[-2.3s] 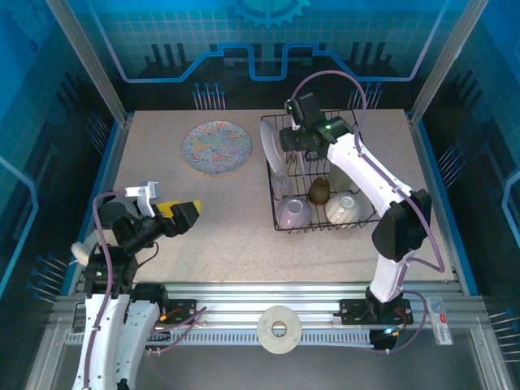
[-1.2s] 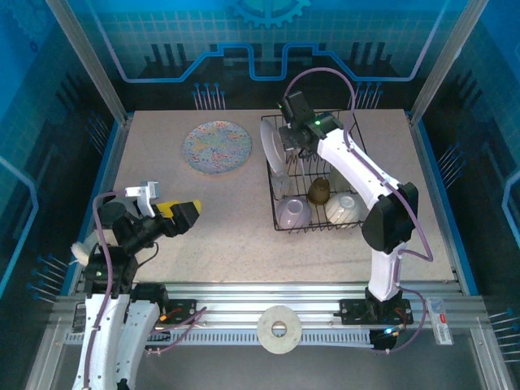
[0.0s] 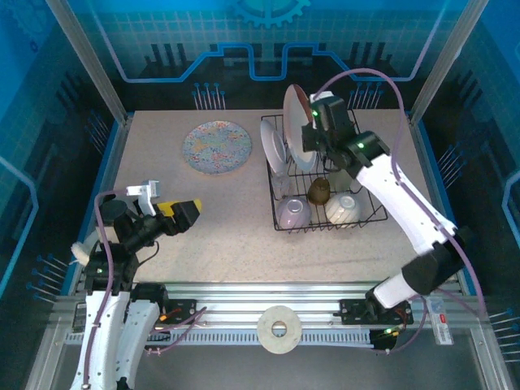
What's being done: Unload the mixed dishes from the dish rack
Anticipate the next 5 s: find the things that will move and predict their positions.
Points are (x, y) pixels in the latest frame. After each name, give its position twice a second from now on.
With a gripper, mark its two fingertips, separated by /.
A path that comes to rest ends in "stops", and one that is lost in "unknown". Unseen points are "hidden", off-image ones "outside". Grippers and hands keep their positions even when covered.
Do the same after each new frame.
pink, brown and blue plate: (299, 128) (313, 135) (300, 142) (284, 149) (268, 156) (265, 157) (263, 157) (263, 155) (248, 142) (213, 116) (196, 120)
robot's left gripper: (181, 203)/(199, 202) (181, 203)/(200, 201) (181, 202)/(199, 200) (194, 203)/(206, 199) (219, 201)/(230, 195) (233, 191)/(242, 185) (239, 180)/(243, 177) (241, 173)/(241, 173) (237, 171)/(237, 171) (193, 133)/(193, 132) (187, 142)/(187, 141)
robot's right gripper: (314, 128)/(314, 128) (337, 141)/(338, 141) (326, 147)/(327, 147) (311, 161)/(311, 161) (307, 161)/(307, 161) (304, 163)/(304, 163) (304, 163)/(304, 163) (304, 163)/(304, 163) (302, 158)/(302, 170) (299, 165)/(305, 170) (297, 169)/(306, 174)

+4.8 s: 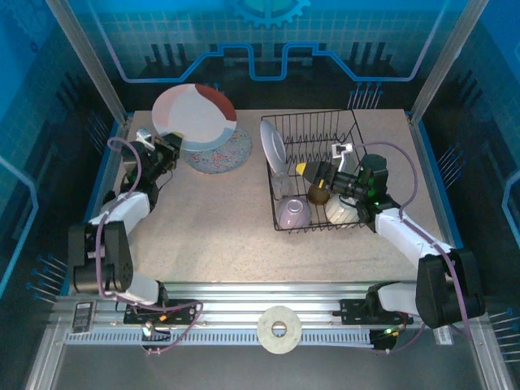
pink, brown and blue plate: (194, 117) (201, 127) (208, 137) (214, 146) stops
robot's left gripper: (181, 136)/(181, 135) (192, 148)/(192, 147) (196, 153)/(197, 152) (199, 157)/(201, 150) (196, 167)/(204, 146) (192, 169)/(203, 148) (190, 170)/(204, 150) (189, 172)/(204, 153) (182, 155)/(197, 135) (187, 189)/(199, 178) (179, 202)/(197, 200)
robot's right gripper: (298, 168)/(306, 173) (297, 170)/(306, 175) (294, 171)/(304, 175) (294, 171)/(304, 175) (294, 171)/(304, 176) (293, 172)/(303, 176) (293, 172)/(303, 176) (293, 172)/(304, 176) (290, 174)/(307, 175) (276, 166)/(304, 160) (260, 161)/(289, 153)

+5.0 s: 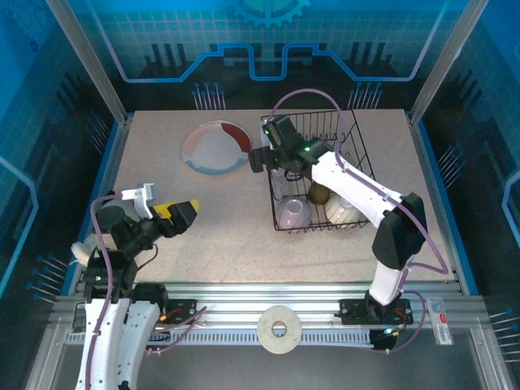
robot's right gripper: (257, 159)/(286, 152) (256, 155)/(283, 149) (260, 152)/(280, 147) (267, 148)/(281, 144) (275, 145)/(283, 143) (276, 145)/(283, 143) (279, 147)/(284, 146) (283, 144)/(285, 144) (285, 143)/(286, 142) (291, 135)/(292, 134) (299, 135)/(300, 135)

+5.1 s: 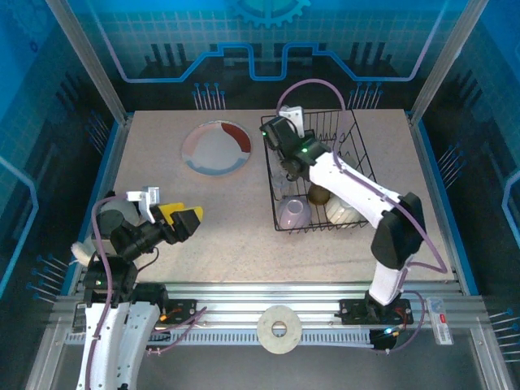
white plate with dark rim: (282, 142) (307, 130) (314, 154) (294, 164) (289, 166) (288, 168) (288, 168) (287, 169) (275, 166) (232, 138) (216, 135)
robot's left gripper: (184, 205)/(201, 208) (184, 205)/(201, 208) (190, 207)/(206, 207) (216, 212)/(232, 210) (245, 199)/(261, 198) (254, 187)/(265, 185) (260, 183)/(265, 181) (261, 180)/(261, 179) (255, 180)/(256, 180) (208, 157)/(208, 156) (199, 154)/(199, 154)
robot's right gripper: (303, 136)/(304, 136) (333, 133)/(334, 133) (340, 163)/(340, 163) (321, 174)/(322, 174) (317, 175)/(317, 176) (316, 176)/(317, 176) (316, 177)/(317, 178) (316, 177)/(316, 178) (311, 172)/(323, 184) (309, 171)/(321, 179) (305, 174)/(319, 179)

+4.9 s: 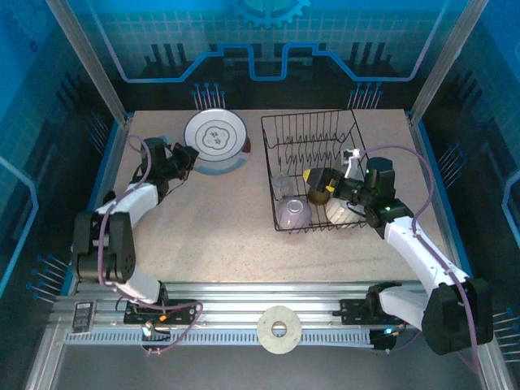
robot's left gripper: (198, 152)/(198, 152) (202, 150)/(202, 150) (201, 154)/(202, 154) (201, 155)/(201, 154) (197, 156)/(201, 148) (193, 159)/(201, 145) (188, 160)/(200, 140) (182, 165)/(195, 145) (175, 158)/(188, 140) (182, 194)/(196, 185) (183, 204)/(200, 202)
robot's right gripper: (305, 174)/(319, 179) (304, 175)/(319, 179) (303, 176)/(319, 180) (303, 177)/(318, 180) (297, 181)/(313, 182) (297, 181)/(313, 183) (297, 182)/(312, 183) (297, 182)/(313, 183) (298, 182)/(315, 182) (308, 176)/(331, 179) (331, 171)/(360, 178)

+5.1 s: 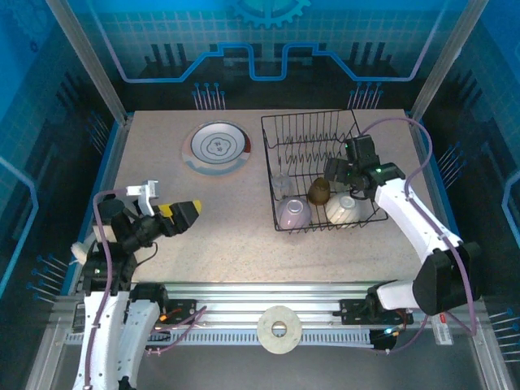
pale green translucent tumbler: (341, 173) (341, 173) (341, 173) (341, 173) (341, 173) (342, 173) (344, 173) (345, 169) (337, 163) (314, 167) (296, 171)
robot's left gripper: (182, 204)/(199, 203) (192, 207)/(206, 212) (192, 207)/(206, 212) (193, 207)/(206, 213) (195, 204)/(204, 199) (191, 198)/(201, 186) (207, 202)/(220, 189) (220, 204)/(234, 190) (236, 197)/(248, 185) (251, 181)/(258, 174) (266, 167)/(266, 160)
robot's right gripper: (333, 170)/(362, 177) (334, 166)/(361, 172) (334, 164)/(356, 168) (336, 163)/(354, 166) (337, 163)/(353, 165) (338, 164)/(354, 167) (342, 165)/(358, 167) (343, 160)/(359, 164) (343, 148)/(358, 154) (323, 151)/(333, 158) (311, 160)/(318, 167)

